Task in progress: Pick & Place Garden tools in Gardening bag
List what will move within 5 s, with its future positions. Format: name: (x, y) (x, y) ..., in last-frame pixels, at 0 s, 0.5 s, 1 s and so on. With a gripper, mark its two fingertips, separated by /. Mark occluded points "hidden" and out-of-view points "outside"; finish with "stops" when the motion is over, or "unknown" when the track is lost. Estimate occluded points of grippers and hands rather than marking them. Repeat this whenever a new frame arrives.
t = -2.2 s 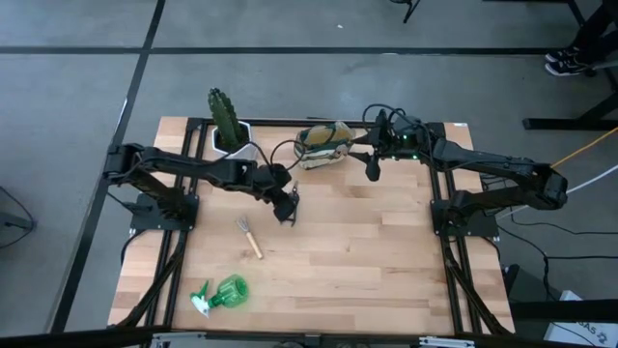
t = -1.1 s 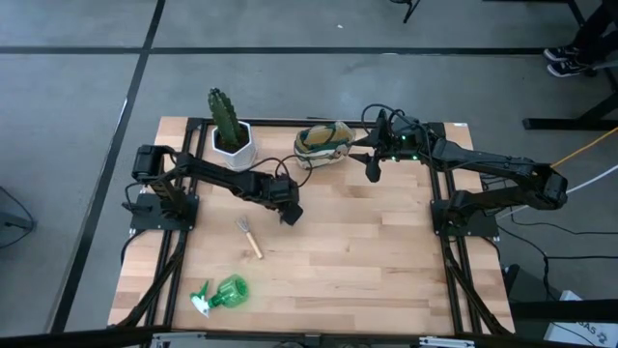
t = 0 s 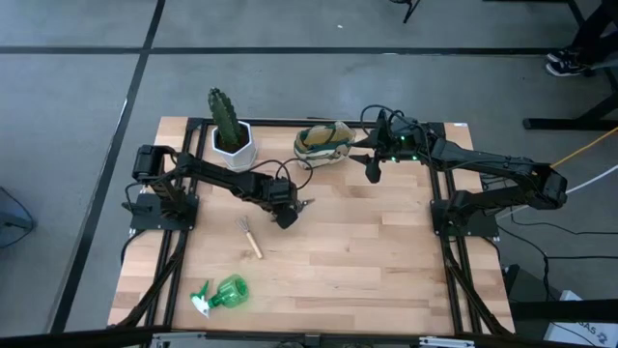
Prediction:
green-handled pruning shears: (295, 208) (295, 207) (298, 204) (301, 200) (305, 195) (311, 188) (322, 188) (323, 185) (319, 170) (320, 156) (321, 154)
robot's left gripper: (281, 204)/(285, 209) (277, 205)/(280, 210) (281, 206)/(281, 208) (288, 204)/(288, 205) (293, 195)/(293, 196) (300, 185)/(300, 186) (311, 185)/(312, 187) (315, 184)/(315, 186) (308, 166)/(309, 168) (309, 152)/(310, 153) (310, 148)/(311, 149)
robot's right gripper: (349, 157)/(352, 146) (349, 157)/(352, 146) (349, 157)/(352, 147) (349, 157)/(352, 147) (349, 159)/(352, 148) (348, 158)/(350, 147) (344, 150)/(347, 138) (340, 157)/(342, 144) (339, 163)/(340, 150) (337, 160)/(337, 148) (335, 152)/(337, 139)

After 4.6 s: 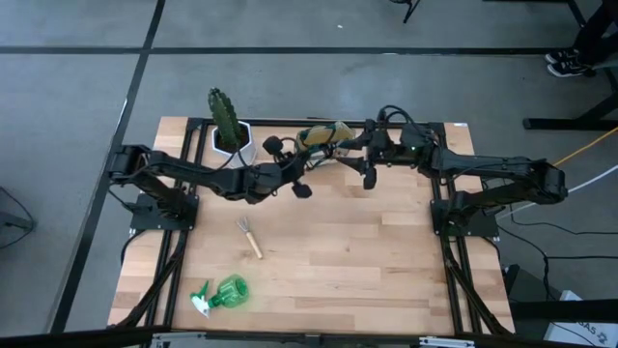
green-handled pruning shears: (321, 155) (322, 154) (323, 153) (323, 153) (325, 140) (327, 127) (326, 124) (324, 131) (325, 135) stops
robot's left gripper: (309, 150)/(310, 152) (310, 148)/(311, 150) (311, 148)/(311, 150) (309, 147)/(311, 151) (304, 144)/(311, 155) (302, 170)/(307, 184) stops
robot's right gripper: (336, 158)/(337, 146) (335, 151)/(337, 139) (336, 147)/(336, 143) (336, 147)/(336, 146) (335, 146)/(335, 144) (339, 127)/(340, 125) (333, 115)/(333, 114) (331, 126)/(332, 125) (330, 126)/(330, 124) (333, 121)/(333, 120) (335, 120)/(337, 113)

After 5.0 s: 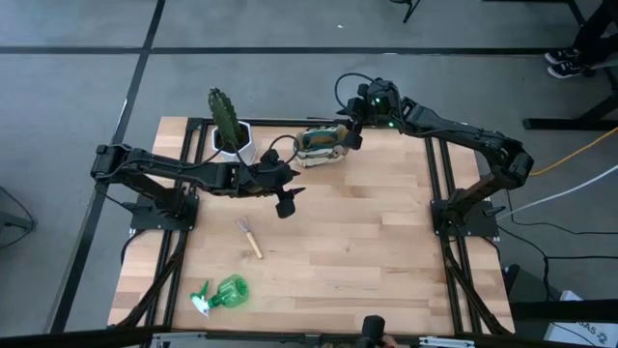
beige and green gardening bag: (322, 146) (334, 174) (334, 180) (334, 181) (334, 181) (333, 179) (332, 178) (333, 178) (335, 177) (338, 174) (342, 170)
robot's left gripper: (300, 174)/(305, 188) (301, 175)/(305, 189) (301, 175)/(305, 189) (306, 183)/(308, 198) (307, 190)/(308, 204) (313, 194)/(314, 205) (309, 177)/(311, 186) (318, 180)/(318, 188) (321, 178)/(320, 185) (327, 172)/(327, 176) (332, 167)/(332, 167)
robot's right gripper: (335, 120)/(337, 113) (333, 120)/(335, 112) (335, 127)/(337, 120) (345, 152)/(345, 146) (354, 174)/(355, 167) (352, 187)/(353, 180) stops

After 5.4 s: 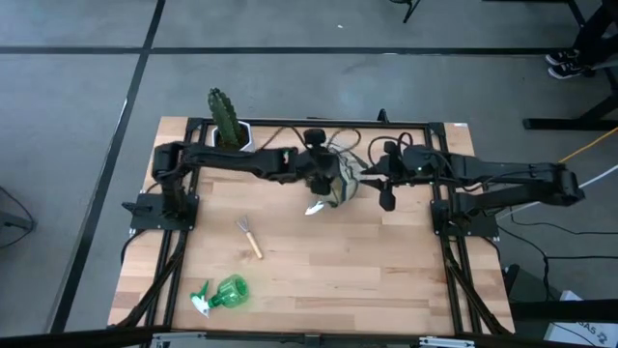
beige and green gardening bag: (336, 175) (319, 172) (317, 175) (317, 175) (317, 175) (315, 176) (314, 176) (314, 176) (315, 176) (316, 176) (319, 181)
wooden-handled trowel: (326, 200) (304, 205) (293, 216) stops
robot's left gripper: (334, 154)/(334, 154) (313, 155)/(313, 155) (311, 159)/(311, 159) (313, 156)/(313, 156) (314, 156)/(314, 156) (309, 161)/(309, 162) (310, 161)/(310, 161) (312, 170)/(312, 170) stops
robot's right gripper: (359, 182)/(360, 174) (365, 185)/(366, 177) (352, 189)/(353, 180) (339, 206)/(334, 192) (329, 200)/(324, 190) (335, 200)/(328, 192) (338, 192)/(330, 185) (343, 189)/(333, 185) (348, 179)/(338, 176) (338, 173)/(337, 173) (342, 183)/(342, 183)

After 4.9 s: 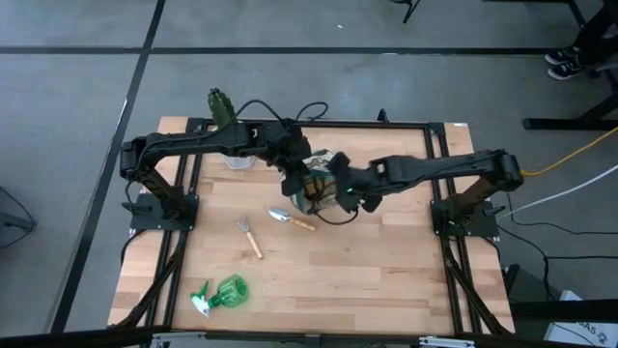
beige and green gardening bag: (317, 181) (320, 178) (318, 171) (317, 164) (318, 165) (320, 174) (341, 185) (350, 187) (351, 181) (347, 177) (346, 176)
robot's left gripper: (309, 172)/(309, 173) (311, 165)/(311, 165) (310, 156)/(310, 156) (310, 149)/(310, 149) (312, 155)/(312, 155) (313, 160)/(313, 160) (314, 163)/(314, 171) (315, 181)/(313, 186) (327, 184)/(325, 188) (331, 185)/(327, 191) (329, 181)/(326, 187)
robot's right gripper: (340, 182)/(340, 182) (351, 185)/(350, 180) (339, 178)/(342, 163) (331, 170)/(338, 152) (336, 148)/(343, 136) (338, 155)/(338, 155) (354, 168)/(354, 168) (358, 167)/(358, 167) (357, 157)/(357, 157) (354, 154)/(354, 154) (348, 149)/(351, 143)

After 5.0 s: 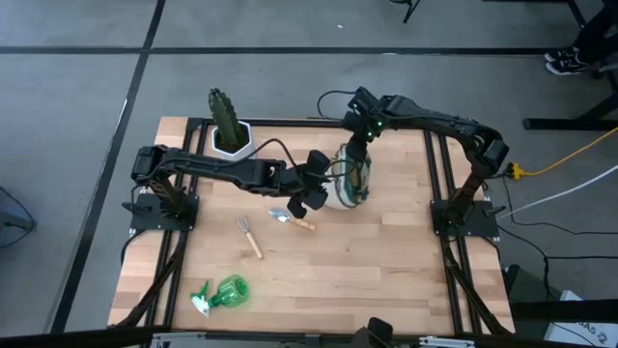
robot's left gripper: (329, 181)/(326, 187) (337, 181)/(334, 188) (322, 183)/(320, 189) (325, 184)/(325, 185) (313, 190)/(313, 190) (297, 192)/(297, 192) (296, 195)/(299, 197) (301, 182)/(310, 184) (310, 185)/(319, 184) (313, 189)/(318, 190) (317, 183)/(317, 183)
robot's right gripper: (348, 149)/(351, 143) (348, 148)/(351, 142) (362, 150)/(364, 143) (368, 170)/(371, 165) (370, 185)/(372, 180) (381, 186)/(384, 179) (376, 192)/(379, 187) (368, 192)/(374, 183) (359, 189)/(367, 182) (357, 190)/(360, 185) (355, 188)/(356, 187)

